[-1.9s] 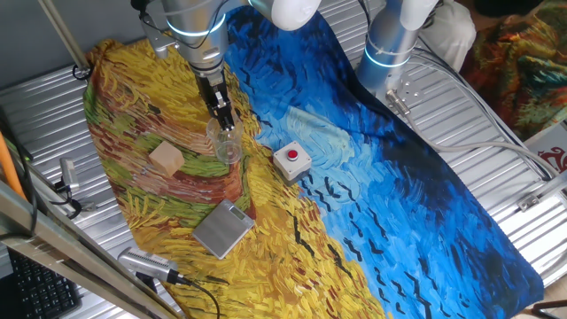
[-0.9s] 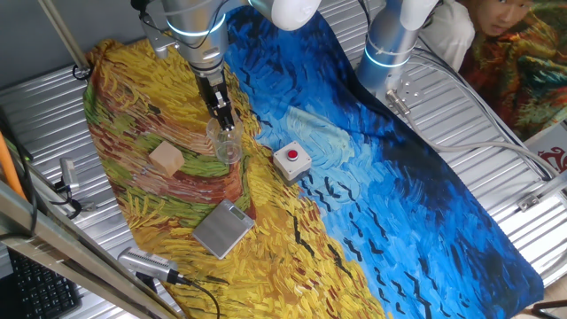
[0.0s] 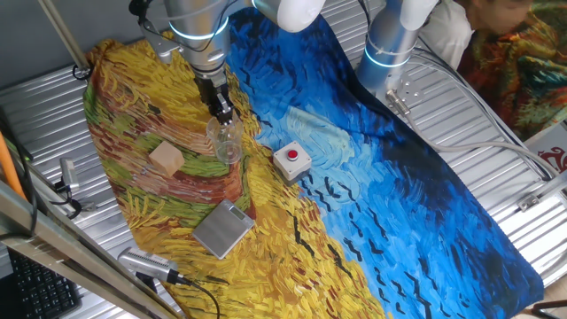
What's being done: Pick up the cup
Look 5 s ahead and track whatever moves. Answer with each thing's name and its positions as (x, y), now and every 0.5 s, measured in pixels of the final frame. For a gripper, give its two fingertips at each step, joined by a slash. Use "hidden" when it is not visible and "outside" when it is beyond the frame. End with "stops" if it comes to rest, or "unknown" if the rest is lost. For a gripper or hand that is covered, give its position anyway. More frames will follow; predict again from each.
gripper: (224, 126)/(213, 110) (215, 119)/(215, 119) (212, 120)/(212, 120) (213, 118)/(213, 118) (217, 113)/(217, 113) (218, 112)/(218, 112) (218, 114)/(218, 114) (216, 117)/(216, 117) stops

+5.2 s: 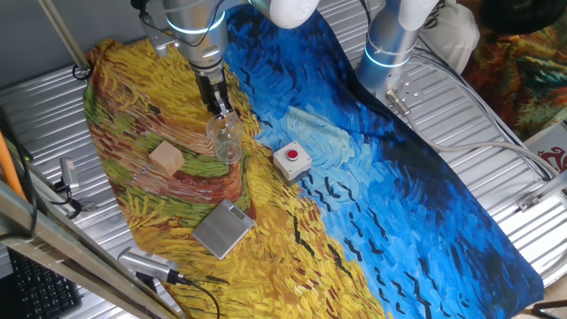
gripper: (219, 119)/(219, 119) (219, 119)/(219, 119) (219, 119)/(219, 119) (219, 120)/(219, 120) (225, 119)/(225, 119) (225, 120)/(225, 120) (229, 124)/(223, 115) (231, 128)/(218, 109) (235, 130)/(216, 103) (234, 135)/(215, 108) (237, 136)/(218, 109)

